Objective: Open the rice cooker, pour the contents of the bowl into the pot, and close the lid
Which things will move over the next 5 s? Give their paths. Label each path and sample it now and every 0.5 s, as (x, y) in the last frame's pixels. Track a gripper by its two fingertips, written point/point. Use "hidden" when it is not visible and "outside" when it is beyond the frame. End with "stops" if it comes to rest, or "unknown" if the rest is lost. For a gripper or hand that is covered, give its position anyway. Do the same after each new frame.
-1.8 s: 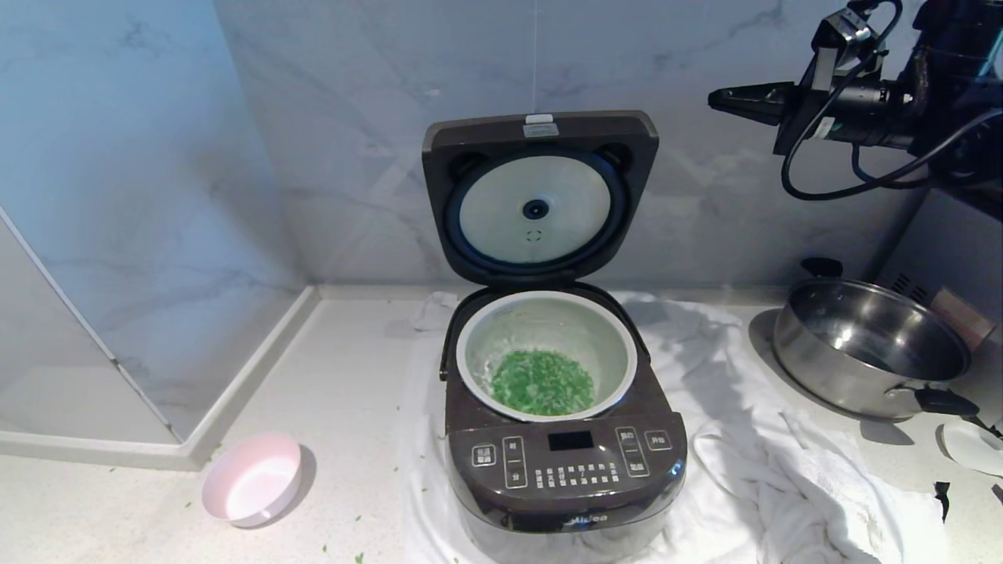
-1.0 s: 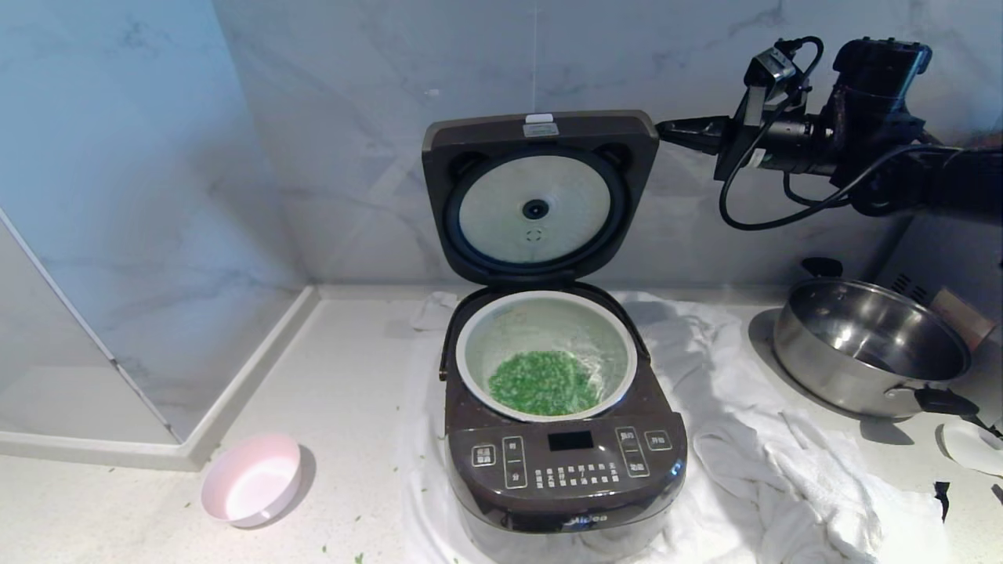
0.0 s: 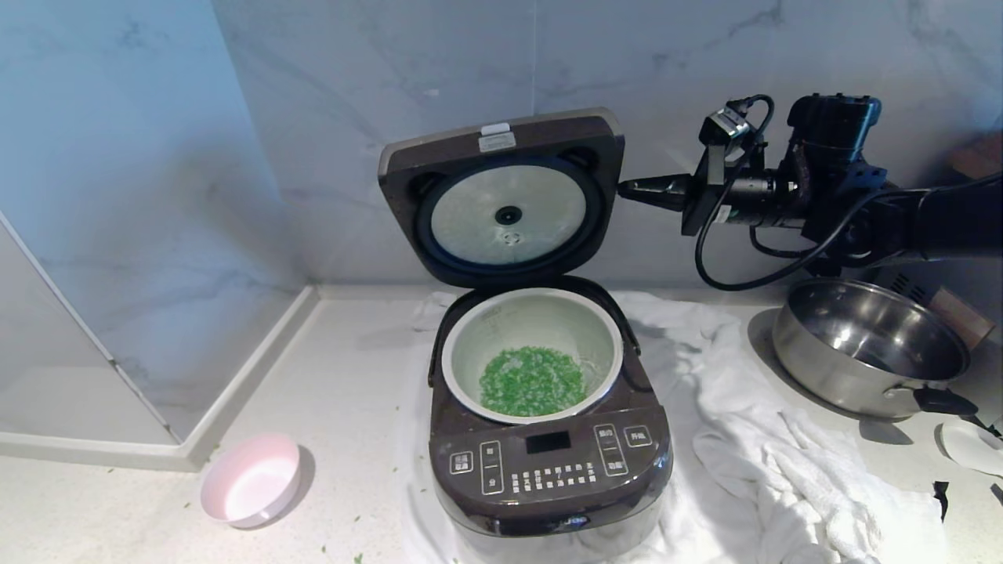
brown rice cooker lid: (505, 201) (533, 196) (539, 197) (539, 198) (540, 202) (544, 220) (553, 262) (556, 295) (556, 296) (554, 316) (553, 332)
robot's right gripper: (616, 189)/(616, 189) (641, 169)/(641, 169) (675, 74)/(675, 75) (646, 95)/(646, 96) (633, 139)/(632, 140) (634, 169)/(633, 169) (612, 225)/(612, 225) (613, 258)/(613, 259) (608, 252)/(607, 253) (593, 273)/(592, 274) (590, 300)/(590, 301)

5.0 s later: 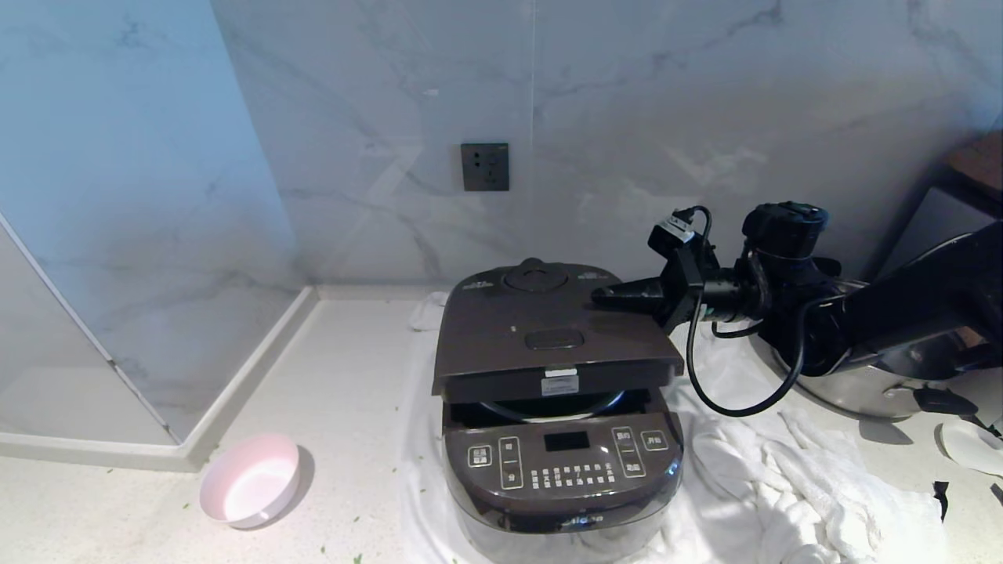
brown rice cooker lid: (553, 332) (549, 325) (553, 307) (555, 292) (550, 248) (547, 231) stops
robot's right gripper: (590, 300)/(590, 301) (583, 290)/(583, 290) (594, 264)/(594, 264) (604, 246)/(603, 247) (621, 190)/(621, 191) (678, 95)/(677, 96) outside outside outside outside (659, 125)/(660, 126)

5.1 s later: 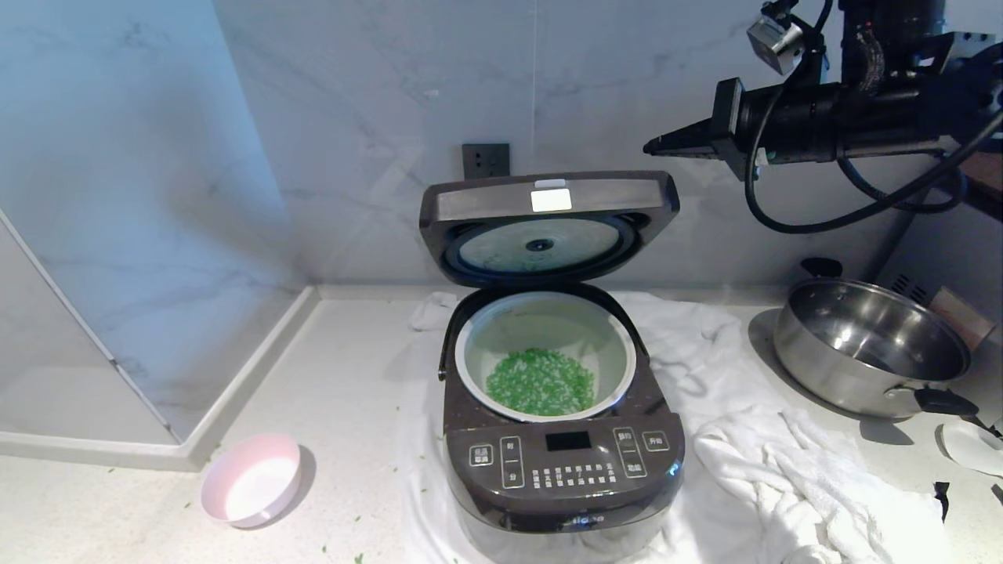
brown rice cooker lid: (545, 226) (548, 234) (551, 261) (553, 290) (554, 314) (553, 327) (552, 341) (552, 347) (553, 344) (553, 328) (553, 313)
robot's right gripper: (648, 143)/(648, 143) (637, 196)/(637, 196) (608, 217)/(609, 218) (606, 264)/(606, 264) (590, 308)/(591, 309) (565, 372)/(566, 372) (570, 389)/(571, 389) (576, 407)/(577, 407) (579, 417)/(580, 417) (585, 421)/(586, 421) (590, 422)/(591, 422)

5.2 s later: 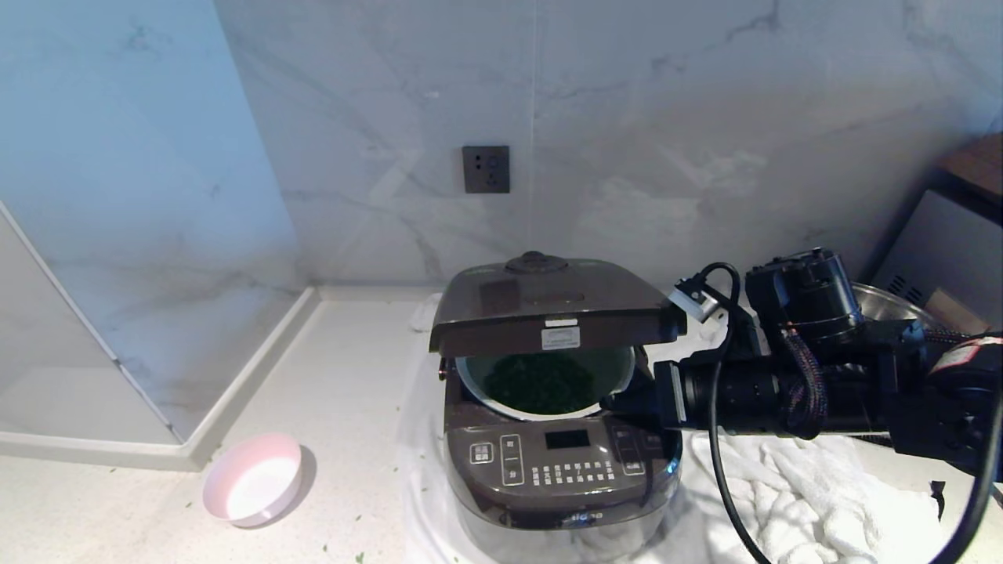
brown rice cooker lid: (553, 307) (550, 259) (545, 222) (544, 216) (546, 227) (552, 283) (555, 317) (555, 332) (555, 342) stops
robot's right gripper: (601, 413)/(602, 413) (598, 386)/(599, 387) (605, 224)/(606, 225) (665, 100)/(666, 101) (633, 150)/(633, 151) (630, 252)/(630, 253) (644, 340)/(644, 340) (652, 337)/(653, 338) (648, 363)/(649, 364) (627, 377)/(628, 378) (614, 396)/(614, 396)

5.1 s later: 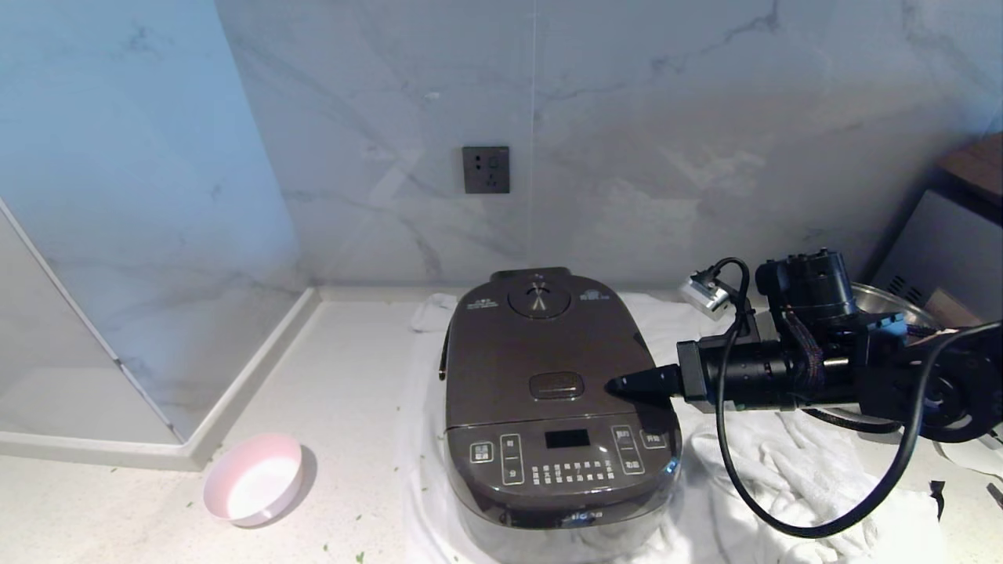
robot's right gripper: (614, 395)/(615, 395) (617, 333)/(617, 333) (618, 334)/(619, 334) (661, 389)/(663, 388) (665, 418)/(667, 418) (651, 424)/(653, 424) (641, 437)/(643, 437) (630, 443)/(632, 443) (657, 396)/(659, 396) (851, 345)/(852, 345) outside

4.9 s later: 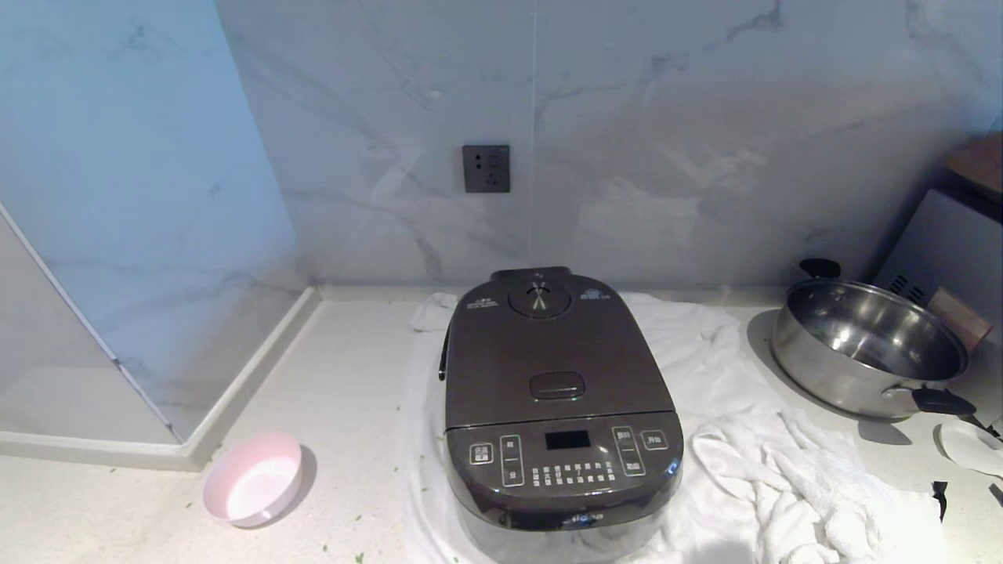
robot's right gripper: outside (742, 266)/(742, 266) outside outside outside outside outside outside outside outside outside

